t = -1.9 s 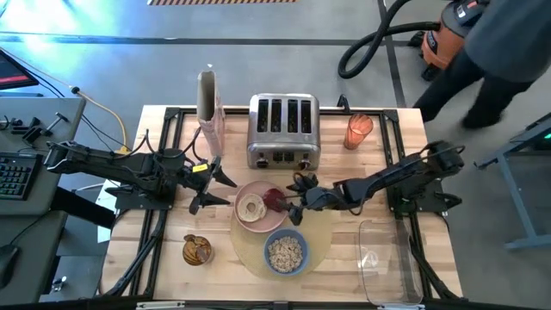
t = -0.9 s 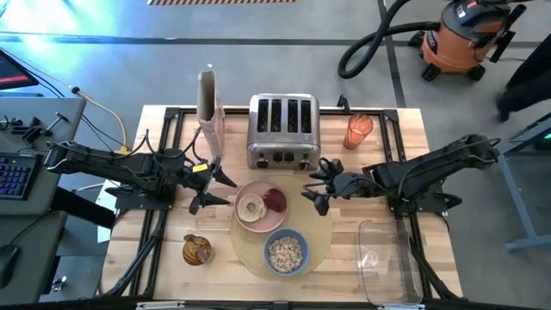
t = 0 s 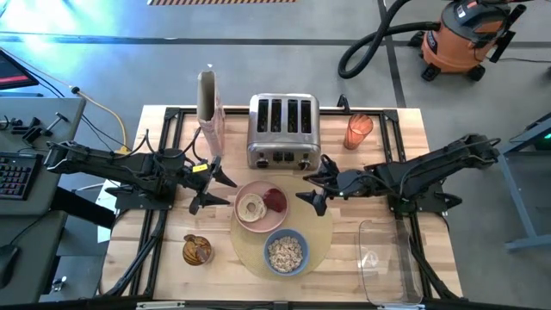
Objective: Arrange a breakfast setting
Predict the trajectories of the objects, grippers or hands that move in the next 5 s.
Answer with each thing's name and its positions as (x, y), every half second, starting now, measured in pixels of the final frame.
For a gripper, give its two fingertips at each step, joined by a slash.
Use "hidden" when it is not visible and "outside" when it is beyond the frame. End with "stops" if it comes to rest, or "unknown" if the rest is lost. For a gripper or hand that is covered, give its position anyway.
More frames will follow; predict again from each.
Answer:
robot's left gripper: (237, 188)/(230, 203) (237, 188)/(230, 203) (239, 172)/(237, 188) (239, 164)/(238, 176) (238, 170)/(232, 181) (212, 178)/(208, 192) (192, 203)/(190, 215) (183, 219)/(184, 232) (183, 224)/(187, 238) (188, 225)/(192, 239) (189, 228)/(192, 240)
robot's right gripper: (296, 194)/(302, 180) (292, 190)/(297, 179) (292, 184)/(292, 174) stops

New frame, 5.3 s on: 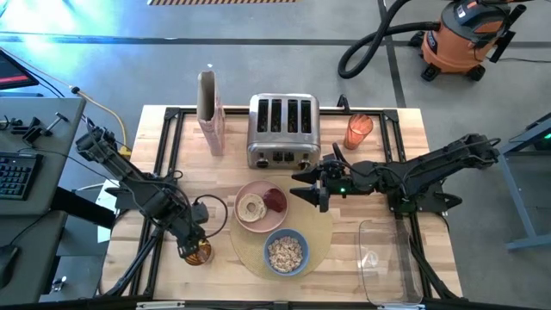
spoon with lavender handle: (196, 248) (196, 248) (196, 248) (196, 248) (198, 251) (200, 254) (210, 244) (222, 229) (248, 219) (264, 218) (268, 217)
robot's left gripper: (189, 229)/(192, 238) (189, 231)/(191, 237) (190, 232)/(191, 236) (190, 233)/(191, 235) (190, 235)/(190, 235) (190, 236)/(190, 236) (181, 228)/(181, 228) (204, 210)/(204, 210) (235, 198)/(235, 198) (252, 198)/(252, 198) (261, 196)/(261, 196)
robot's right gripper: (291, 189)/(292, 178) (291, 190)/(292, 178) (291, 190)/(292, 178) (291, 190)/(292, 178) (291, 190)/(292, 178) (291, 190)/(292, 178) (291, 190)/(292, 178) (292, 199)/(290, 188) (282, 199)/(283, 187) (267, 214)/(270, 201) (265, 218)/(269, 205)

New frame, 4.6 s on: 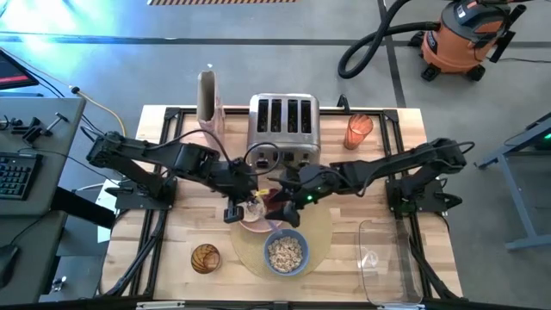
spoon with lavender handle: (266, 218) (269, 217) (272, 215) (276, 214) (281, 215) (302, 206) (322, 209) (322, 221) (317, 233) (315, 238) (314, 241)
robot's left gripper: (253, 198)/(253, 198) (262, 196)/(262, 196) (262, 197)/(262, 197) (263, 195)/(263, 196) (263, 194)/(263, 199) (259, 191)/(259, 197) (251, 184)/(251, 190) stops
robot's right gripper: (266, 216)/(268, 203) (265, 218)/(268, 206) (267, 215)/(268, 211) (268, 215)/(268, 214) (269, 216)/(269, 215) (295, 203)/(295, 203) (318, 206)/(318, 206) (316, 219)/(316, 219) (311, 234)/(311, 234) (311, 238)/(311, 238) (311, 241)/(311, 241)

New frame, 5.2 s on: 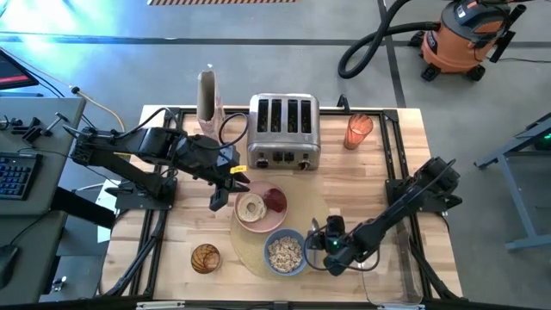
robot's left gripper: (249, 183)/(249, 189) (250, 182)/(250, 189) (250, 182)/(250, 188) (250, 182)/(250, 188) (250, 182)/(249, 188) (218, 157)/(217, 163) (190, 153)/(188, 159) (187, 155)/(185, 161) (199, 165)/(198, 171) (211, 181)/(210, 186) (212, 193)/(210, 198)
robot's right gripper: (311, 240)/(311, 240) (313, 237)/(313, 237) (313, 239)/(314, 239) (313, 239)/(315, 239) (312, 237)/(315, 237) (319, 213)/(321, 213) (338, 176)/(338, 175) (403, 160)/(401, 155) (408, 166)/(406, 162) (380, 183)/(378, 179) (365, 194)/(364, 190)

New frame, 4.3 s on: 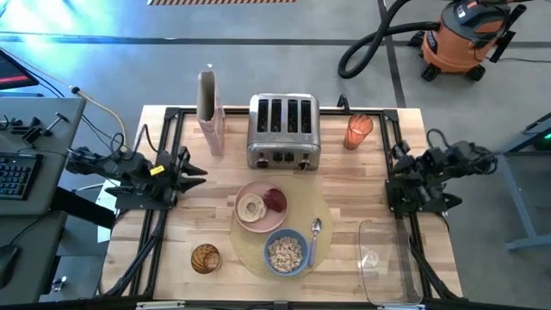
robot's left gripper: (208, 174)/(207, 180) (212, 189)/(210, 194) (213, 199)/(211, 204) (213, 199)/(210, 205) (213, 199)/(210, 204) (213, 199)/(210, 204) (214, 196)/(212, 202) (217, 182)/(216, 187) (218, 176)/(217, 181) stops
robot's right gripper: (391, 177)/(388, 174) (371, 189)/(369, 185) (360, 197)/(358, 194) (355, 198)/(353, 195) (353, 204)/(351, 201) (353, 204)/(351, 201) (350, 197)/(349, 194) (346, 179)/(346, 177) (346, 175)/(346, 172) stops

